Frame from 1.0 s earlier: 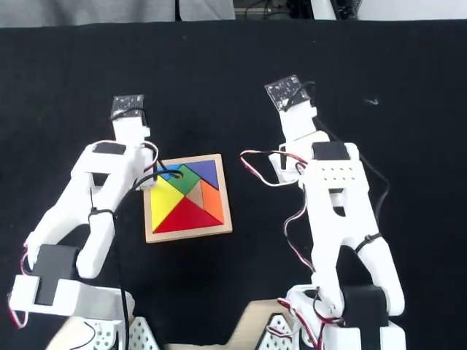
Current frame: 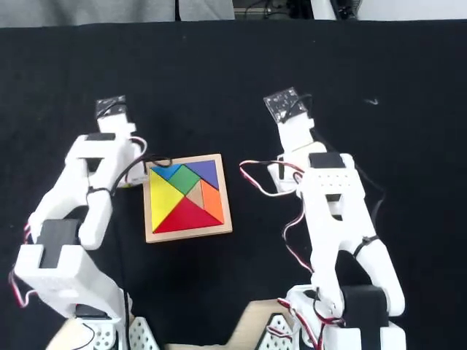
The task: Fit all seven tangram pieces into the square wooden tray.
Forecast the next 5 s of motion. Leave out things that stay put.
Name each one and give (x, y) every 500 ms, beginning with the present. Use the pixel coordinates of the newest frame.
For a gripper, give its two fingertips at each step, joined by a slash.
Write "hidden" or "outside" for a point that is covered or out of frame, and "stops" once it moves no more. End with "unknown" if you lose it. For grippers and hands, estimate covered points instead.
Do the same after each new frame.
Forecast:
left gripper: (134, 182)/(128, 182) (145, 179)/(140, 179) (112, 90)/(106, 87) (18, 170)/(11, 168) (17, 249)/(9, 249) (67, 159)/(61, 159) (93, 155)/(88, 155) (100, 191)/(94, 191) (105, 229)/(100, 229) (106, 237)/(101, 237) (106, 237)/(101, 237)
right gripper: (289, 181)/(295, 179) (289, 181)/(295, 179) (304, 132)/(309, 131) (325, 175)/(334, 172) (339, 241)/(347, 239) (316, 181)/(323, 179) (290, 152)/(296, 152) (288, 184)/(294, 183) (286, 223)/(291, 221) (284, 238)/(289, 236) (284, 238)/(289, 236)

